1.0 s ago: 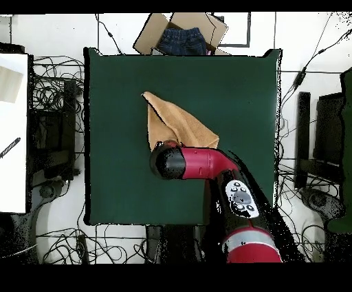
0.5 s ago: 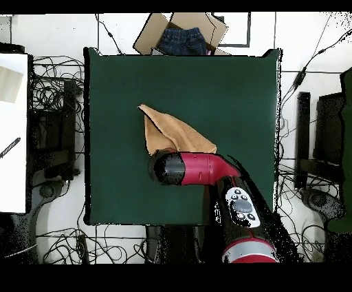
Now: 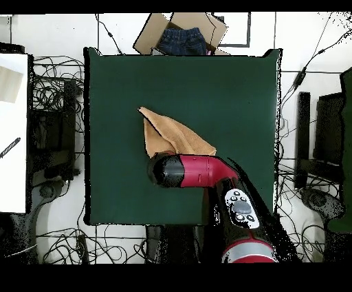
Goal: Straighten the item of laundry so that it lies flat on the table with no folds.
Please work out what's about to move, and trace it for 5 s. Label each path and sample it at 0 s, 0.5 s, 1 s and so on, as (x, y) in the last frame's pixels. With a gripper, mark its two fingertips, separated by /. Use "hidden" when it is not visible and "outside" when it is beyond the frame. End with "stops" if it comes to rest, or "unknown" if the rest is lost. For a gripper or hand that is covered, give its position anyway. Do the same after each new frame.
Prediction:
orange towel: (175, 148) (171, 158) (172, 163) (178, 155) (177, 152) stops
gripper: (171, 158)/(171, 158) (169, 162)/(169, 162) (169, 173)/(169, 173) (171, 170)/(171, 170) (173, 152)/(173, 152) (173, 146)/(174, 146) (165, 139)/(178, 140) (166, 137)/(178, 138) (167, 136)/(179, 137) (165, 132)/(176, 134) (157, 133)/(168, 134)

